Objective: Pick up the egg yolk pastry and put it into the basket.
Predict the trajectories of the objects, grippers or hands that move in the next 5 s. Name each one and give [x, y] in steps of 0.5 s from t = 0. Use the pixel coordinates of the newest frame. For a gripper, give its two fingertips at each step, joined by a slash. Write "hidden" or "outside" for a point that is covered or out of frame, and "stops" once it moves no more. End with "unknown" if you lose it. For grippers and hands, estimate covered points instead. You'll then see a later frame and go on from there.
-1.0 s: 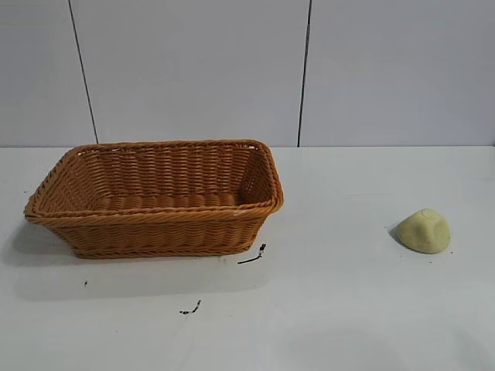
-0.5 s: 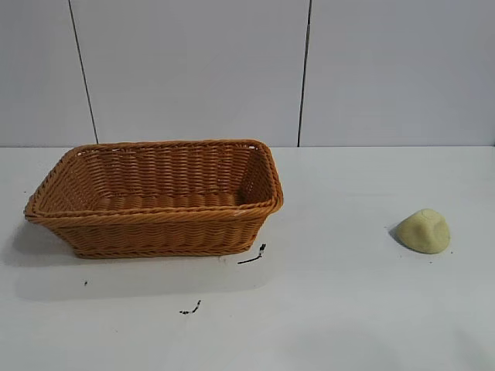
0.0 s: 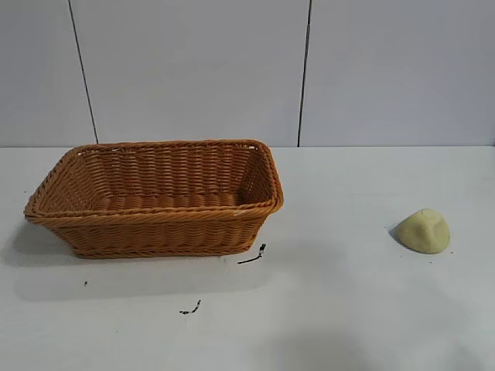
pale yellow egg yolk pastry: [423, 231] [423, 231] [423, 231] [423, 231] [423, 231] [425, 229] [431, 173] [418, 96] [294, 67] [184, 139] [169, 191]
robot's right gripper: outside outside [429, 185]/[480, 187] [405, 219]/[451, 221] [395, 227]/[439, 230] [410, 232]/[426, 233] [417, 193]/[427, 194] [410, 99]/[420, 99] [287, 60]/[297, 59] [166, 141]/[176, 138] [155, 187]/[173, 181]

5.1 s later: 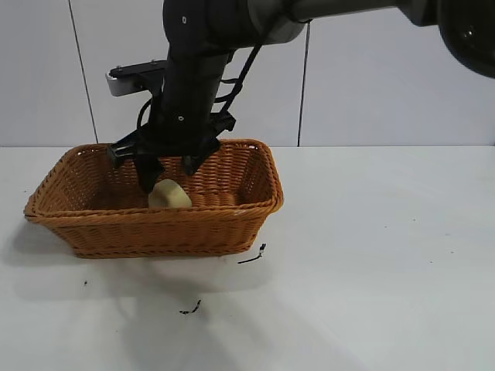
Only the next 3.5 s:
robot's right gripper: [150, 188]/[178, 180] [184, 128]/[225, 122] [336, 111]/[374, 110] [387, 113]/[429, 113] [427, 98]/[477, 98] outside outside outside

